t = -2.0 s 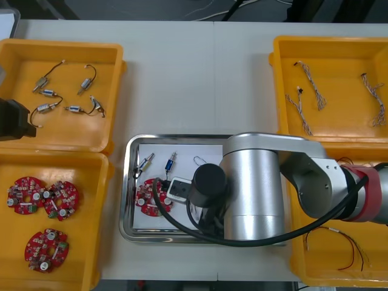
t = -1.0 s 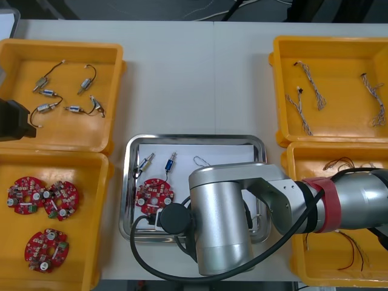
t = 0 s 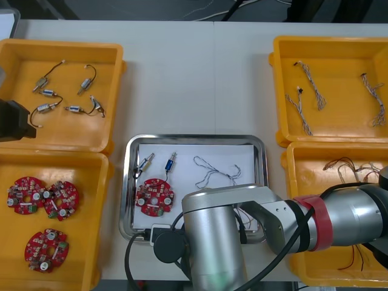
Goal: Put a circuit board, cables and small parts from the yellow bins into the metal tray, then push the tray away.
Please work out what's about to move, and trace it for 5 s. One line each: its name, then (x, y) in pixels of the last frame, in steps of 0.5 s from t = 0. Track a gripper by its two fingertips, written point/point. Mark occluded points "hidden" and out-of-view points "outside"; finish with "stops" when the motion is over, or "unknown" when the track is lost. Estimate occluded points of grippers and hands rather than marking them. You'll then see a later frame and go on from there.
metal tray: (195, 189) (195, 189) (197, 186) (196, 181) (198, 166) (202, 149) (203, 134) (203, 123) (202, 111) (201, 98) (200, 85)
right gripper: (192, 246)/(198, 247) (190, 243)/(196, 244) (188, 239)/(194, 241) (190, 234)/(196, 236) (195, 219)/(201, 220) (201, 201)/(207, 202) (205, 185)/(211, 186) (204, 171)/(210, 172) (204, 157)/(210, 159) (205, 143)/(211, 144) (207, 128)/(214, 129)

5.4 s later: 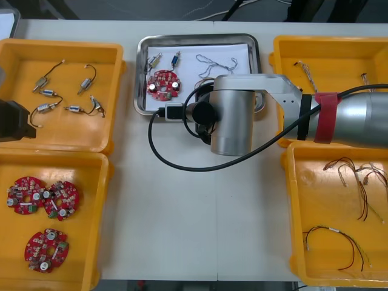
right gripper: (209, 116)/(215, 118) (212, 109)/(218, 110) (210, 113)/(216, 114) (206, 119)/(212, 120) (203, 131)/(209, 132) (230, 144)/(237, 147) (283, 135)/(289, 139) (333, 132)/(336, 139) (368, 138)/(370, 146) (380, 139)/(382, 148) (375, 140)/(376, 148)

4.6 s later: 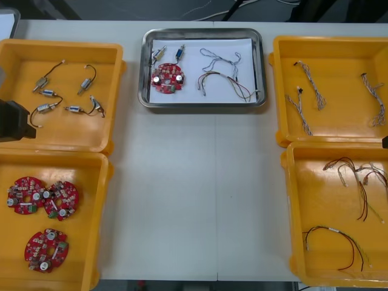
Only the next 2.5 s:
right gripper: (382, 139)/(383, 148) (373, 140)/(374, 148) (370, 141)/(372, 149) (368, 142)/(369, 150) stops

